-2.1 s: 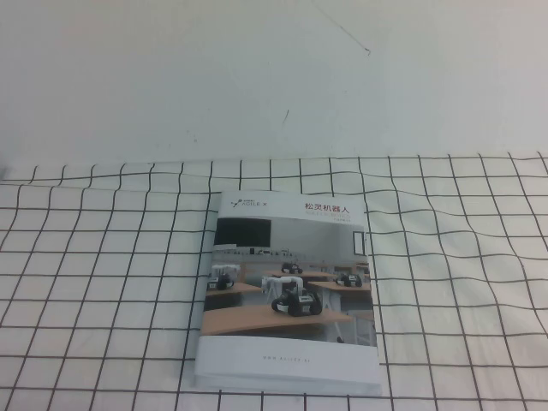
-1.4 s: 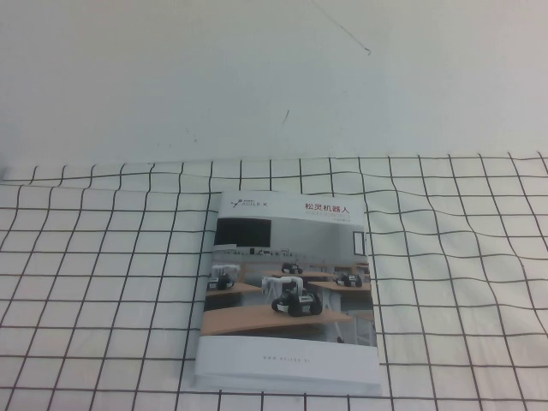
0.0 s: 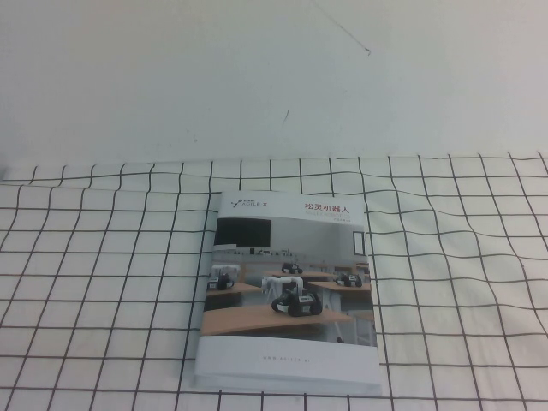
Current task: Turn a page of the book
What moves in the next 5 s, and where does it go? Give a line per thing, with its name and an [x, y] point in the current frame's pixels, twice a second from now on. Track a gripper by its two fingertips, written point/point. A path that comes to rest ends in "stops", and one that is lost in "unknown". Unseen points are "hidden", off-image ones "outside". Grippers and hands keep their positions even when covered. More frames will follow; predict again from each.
robot's left gripper: outside outside outside [77, 276]/[77, 276] [187, 257]/[187, 257] [213, 281]/[213, 281] [214, 292]/[214, 292] [209, 282]/[209, 282] [209, 287]/[209, 287] stops
robot's right gripper: outside outside outside outside [518, 318]/[518, 318] [447, 317]/[447, 317] [384, 276]/[404, 271] [363, 295]/[384, 293] [359, 298]/[381, 297] [354, 296]/[375, 296] [348, 301]/[368, 301]

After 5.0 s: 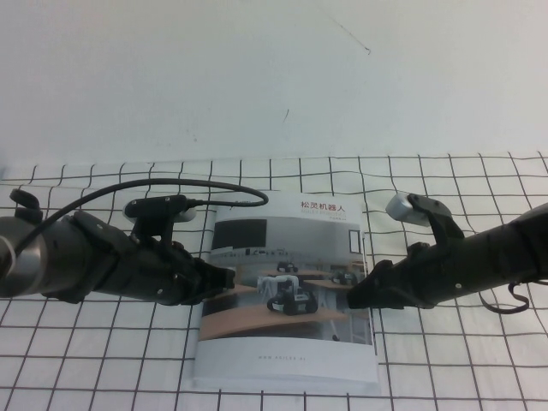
paperback robotics brochure: [287, 293] [283, 292] [283, 292] [283, 292] [283, 291] [283, 285] [283, 279] [282, 273] [281, 268] stops
robot's left gripper: [210, 288]/[210, 288] [211, 291]/[211, 291] [211, 291]/[211, 291] [212, 291]/[212, 291] [212, 291]/[212, 291] [211, 290]/[211, 290] [211, 290]/[211, 290] [207, 269]/[207, 269] [206, 261]/[206, 261] [193, 194]/[193, 194] [228, 287]/[228, 287]
robot's right gripper: [348, 301]/[368, 301] [344, 291]/[363, 291] [346, 290]/[365, 289] [348, 289]/[368, 289] [344, 304]/[363, 306] [319, 283]/[332, 288] [308, 262]/[315, 268] [296, 240]/[304, 246] [262, 229]/[269, 232] [259, 231]/[266, 234] [259, 231]/[266, 235]

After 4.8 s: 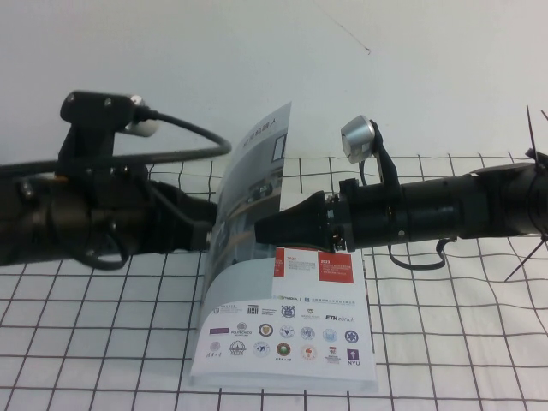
paperback robotics brochure: [281, 265] [281, 264] [281, 265] [279, 270] [265, 265] [249, 261] [238, 259] [228, 259] [215, 264] [207, 277] [209, 286]
robot's left gripper: [210, 215]/[211, 215] [249, 358]/[249, 358] [235, 305]/[236, 305] [223, 296]/[223, 296] [196, 292]/[196, 292] [162, 292]/[162, 292] [132, 298]/[132, 297] [148, 355]/[148, 355] [133, 281]/[133, 281] [158, 330]/[158, 330] [164, 339]/[164, 339]
robot's right gripper: [259, 231]/[266, 234] [244, 229]/[251, 232] [220, 226]/[227, 229] [218, 177]/[223, 178] [275, 252]/[282, 238] [287, 302]/[287, 302] [290, 322]/[290, 322] [294, 326]/[294, 326] [301, 330]/[301, 330] stops

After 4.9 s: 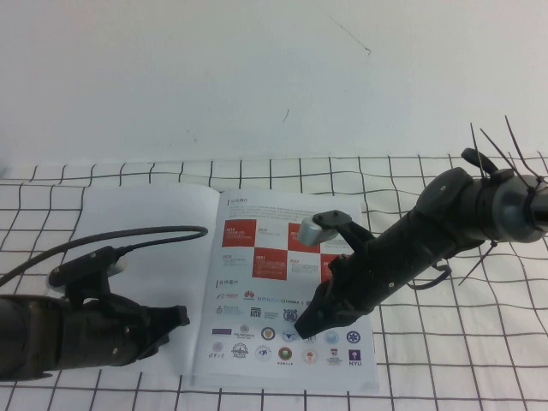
paperback robotics brochure: [211, 289] [202, 278] [199, 274] stops
robot's left gripper: [161, 338]/[161, 338] [171, 308]/[171, 308] [151, 207]/[151, 207] [82, 236]/[83, 236] [90, 366]/[90, 367] [20, 286]/[21, 286] [19, 285]/[19, 285] [8, 284]/[8, 284] outside outside outside
robot's right gripper: [304, 332]/[304, 332] [305, 300]/[305, 300] [322, 242]/[322, 241] outside outside outside outside stops

